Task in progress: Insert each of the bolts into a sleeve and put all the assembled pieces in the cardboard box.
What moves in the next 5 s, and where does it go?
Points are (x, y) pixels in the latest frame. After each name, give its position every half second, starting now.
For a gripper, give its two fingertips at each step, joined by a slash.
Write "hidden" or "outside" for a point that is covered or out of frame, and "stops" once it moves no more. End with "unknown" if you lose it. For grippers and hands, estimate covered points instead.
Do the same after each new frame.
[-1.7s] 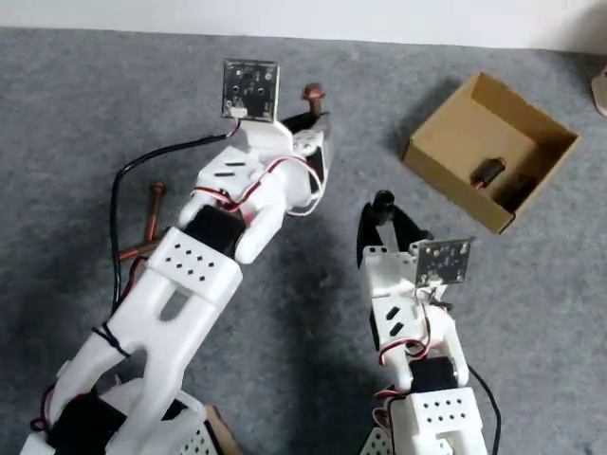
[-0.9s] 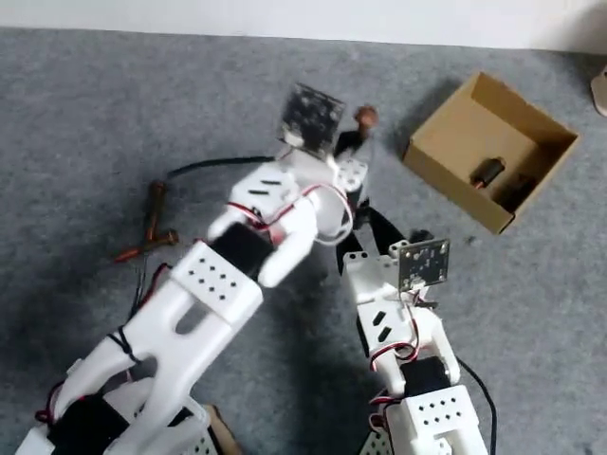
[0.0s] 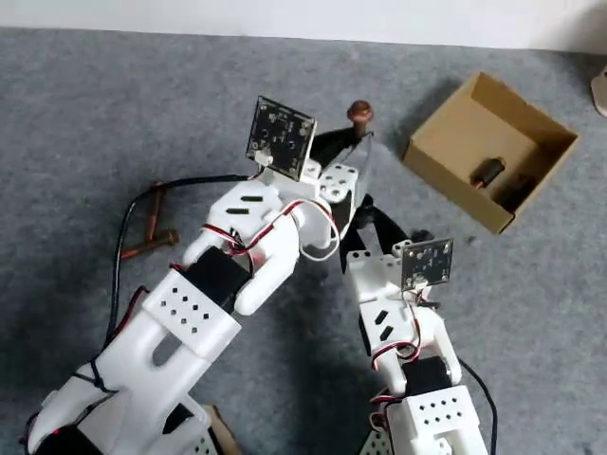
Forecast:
copper bolt: (361, 140) (365, 152) (368, 164) (370, 176) (366, 187) (363, 202) (365, 224) (386, 242) (406, 229) (433, 201) (459, 172)
black sleeve: (362, 210) hidden hidden hidden hidden hidden hidden (386, 244) (407, 228) (422, 209) hidden
left gripper: (355, 130)/(371, 135) (359, 142)/(375, 147) (363, 154)/(380, 159) (366, 166)/(382, 171) (363, 176)/(376, 183) (355, 188)/(376, 197) (327, 195)/(379, 212) (314, 211)/(366, 224) (298, 205)/(351, 213) (281, 197)/(334, 201) (281, 197)/(334, 201)
right gripper: (349, 210)/(374, 209) (349, 211)/(374, 209) (349, 211)/(374, 209) (349, 211)/(374, 210) (349, 212)/(373, 211) (347, 215)/(372, 214) (351, 222)/(378, 223) (373, 239)/(399, 246) (393, 226)/(418, 233) (420, 197)/(446, 206) (450, 165)/(472, 173)

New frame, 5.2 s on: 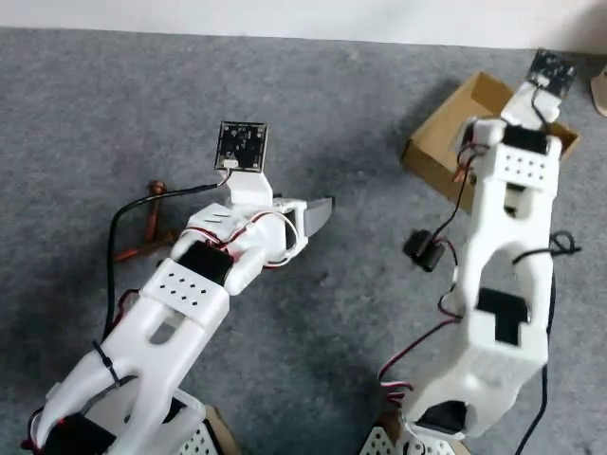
left gripper: (281, 197)/(334, 201) (281, 197)/(334, 200) (281, 197)/(334, 200) (281, 197)/(334, 200) (281, 197)/(334, 200) (266, 200)/(319, 203) (247, 203)/(298, 207) (226, 205)/(277, 204) (205, 206)/(255, 196) (196, 206)/(246, 192) (194, 206)/(244, 192)
right gripper: (459, 149)/(481, 156) (461, 139)/(482, 147) (463, 145)/(484, 154) (463, 153)/(488, 164) (461, 158)/(492, 174) (448, 151)/(481, 168) (431, 139)/(465, 158) (422, 134)/(456, 152) (419, 134)/(454, 150) (418, 169)/(454, 182) (426, 216)/(463, 227)

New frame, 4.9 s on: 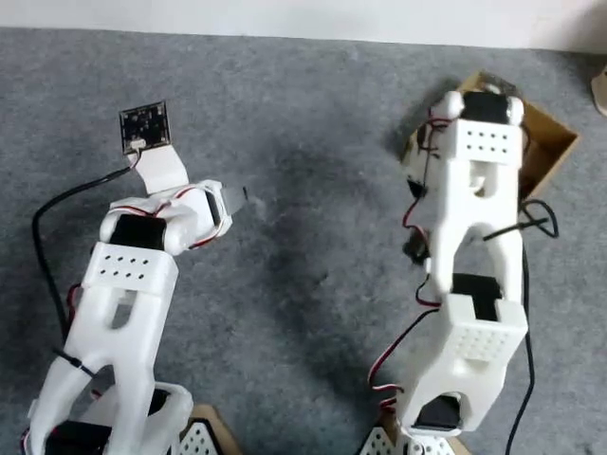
left gripper: (196, 206)/(246, 192) (186, 207)/(235, 190) (181, 207)/(221, 192) (176, 207)/(208, 194) (174, 207)/(202, 194) (174, 207)/(202, 194) (173, 205)/(201, 192) (173, 198)/(199, 185) stops
right gripper: (426, 213)/(463, 224) (425, 228)/(462, 240) (422, 233)/(458, 245) (419, 237)/(454, 249) (418, 240)/(453, 252) (416, 241)/(451, 253) (414, 241)/(448, 252) (412, 240)/(447, 249) (408, 235)/(441, 243) stops

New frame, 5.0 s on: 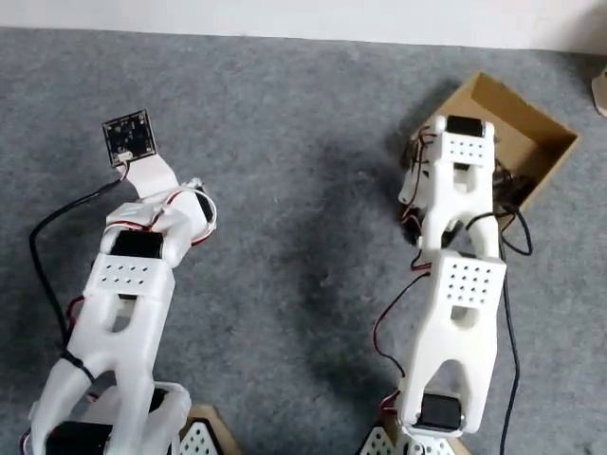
black sleeve: hidden hidden hidden (437, 239) (445, 238) (456, 237) (458, 238) (456, 239) stops
left gripper: (174, 193)/(198, 181) (174, 193)/(198, 181) (174, 193)/(198, 181) (174, 193)/(198, 181) (174, 193)/(198, 181) (174, 193)/(198, 181) (174, 193)/(198, 181) (166, 199)/(190, 187) (152, 208)/(177, 196) (149, 205)/(175, 198) (132, 202)/(161, 201)
right gripper: (409, 233)/(442, 243) (409, 225)/(441, 234) (400, 220)/(432, 232) (396, 226)/(428, 237) (405, 226)/(430, 236) (413, 224)/(433, 235) (415, 223)/(433, 235) (412, 226)/(430, 237) (408, 229)/(426, 240) stops

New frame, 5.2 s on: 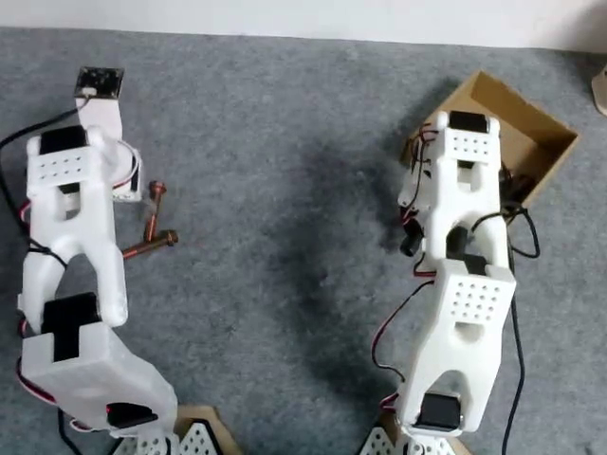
copper bolt: (154, 210) (154, 210) (154, 210) (154, 211) (157, 213) (146, 189) (178, 164) (187, 142) (203, 131) (208, 138) (218, 164)
black sleeve: (412, 242) (412, 242) (412, 242) (409, 240) (398, 230) (403, 188) (405, 158) hidden hidden hidden (442, 186)
left gripper: (120, 203)/(150, 203) (133, 203)/(159, 204) (144, 204)/(166, 207) (146, 203)/(162, 205) (150, 205)/(163, 207) (138, 173)/(154, 173) (170, 147)/(186, 146) (176, 121)/(194, 119) (191, 101)/(211, 100) (200, 109)/(226, 115) (209, 134)/(234, 138)
right gripper: (407, 230)/(425, 241) (407, 230)/(425, 241) (407, 230)/(425, 241) (404, 228)/(423, 239) (391, 219)/(412, 227) (396, 175)/(416, 184) (398, 147)/(419, 155) (405, 109)/(428, 116) (426, 100)/(451, 107) (440, 116)/(466, 123) (434, 167)/(458, 171)

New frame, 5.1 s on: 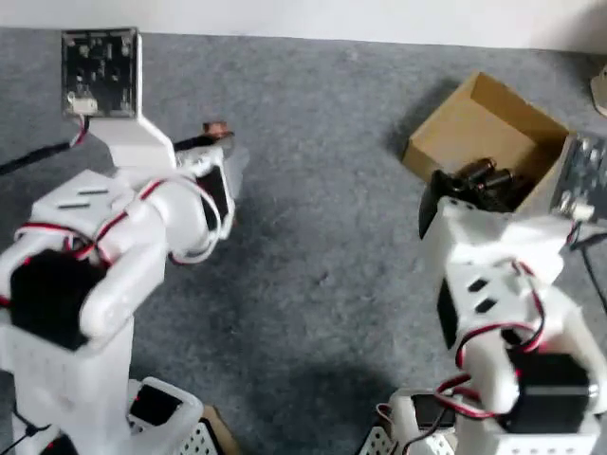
copper bolt: (220, 169) (263, 130) (310, 140) (314, 167) (315, 168) (338, 206) (332, 203) (334, 209) (328, 223) (325, 228) (326, 228)
black sleeve: (442, 186) (388, 209) (358, 226) (353, 227) (328, 241) hidden hidden hidden (325, 233) stops
left gripper: (211, 138)/(236, 143) (254, 96)/(278, 95) (303, 104)/(326, 112) (304, 136)/(330, 142) (299, 141)/(324, 142) (333, 179)/(356, 187) (326, 176)/(349, 183) (327, 181)/(350, 188) (319, 199)/(341, 205) (302, 201)/(338, 212) (293, 200)/(340, 213)
right gripper: (432, 177)/(456, 181) (375, 198)/(400, 197) (345, 217)/(369, 210) (340, 217)/(365, 212) (317, 232)/(339, 226) (317, 232)/(339, 226) (316, 232)/(339, 226) (316, 232)/(339, 225) (313, 229)/(339, 222) stops

